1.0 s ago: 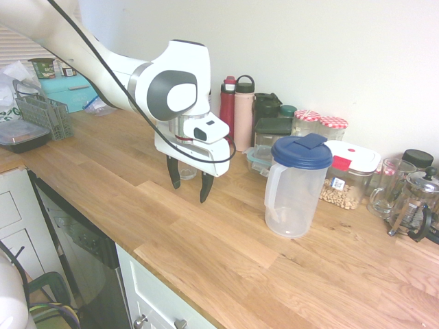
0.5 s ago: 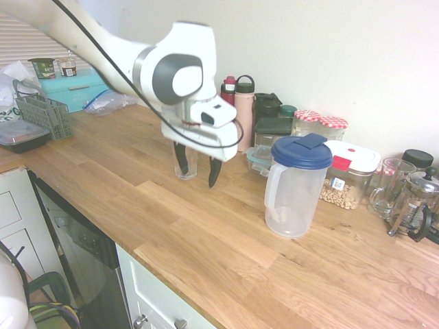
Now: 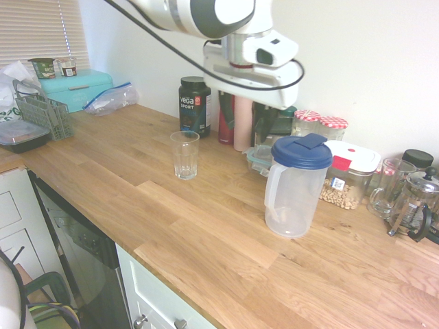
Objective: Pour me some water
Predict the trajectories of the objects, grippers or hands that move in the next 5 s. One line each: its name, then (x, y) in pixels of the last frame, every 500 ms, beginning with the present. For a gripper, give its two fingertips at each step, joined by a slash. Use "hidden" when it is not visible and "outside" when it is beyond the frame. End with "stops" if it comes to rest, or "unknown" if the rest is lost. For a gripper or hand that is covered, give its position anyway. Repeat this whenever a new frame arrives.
clear plastic pitcher with blue lid: (297, 186) (297, 186) (297, 186) (297, 186) (298, 186) (290, 181) (273, 172) (256, 163) (232, 157) (212, 153) (214, 147)
gripper: (258, 137)/(230, 126) (293, 148)/(259, 134) (290, 181)/(256, 165) (291, 188)/(259, 172) (289, 188)/(267, 177) (285, 188)/(274, 182) (285, 178)/(281, 177) (268, 145)/(263, 144) (230, 138)/(226, 138) (213, 129)/(209, 130) (210, 128)/(207, 129)

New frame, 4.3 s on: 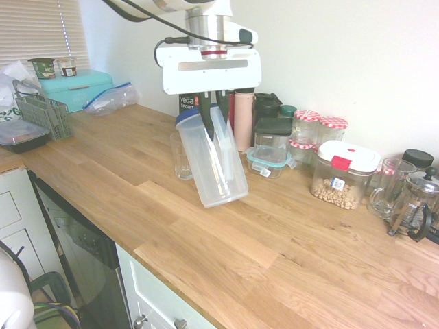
clear plastic pitcher with blue lid: (212, 155) (213, 149) (215, 143) (218, 135) (227, 124) (246, 115) (298, 130) (316, 144) (306, 165) (297, 181) (292, 185)
gripper: (220, 134)/(216, 134) (205, 125)/(202, 126) (217, 121)/(215, 122) (216, 114)/(214, 115) (226, 104)/(223, 105) (249, 92)/(246, 92) (312, 116)/(308, 115) (313, 129)/(309, 127) (300, 157)/(296, 156) (286, 177)/(282, 176) (282, 185)/(279, 183)

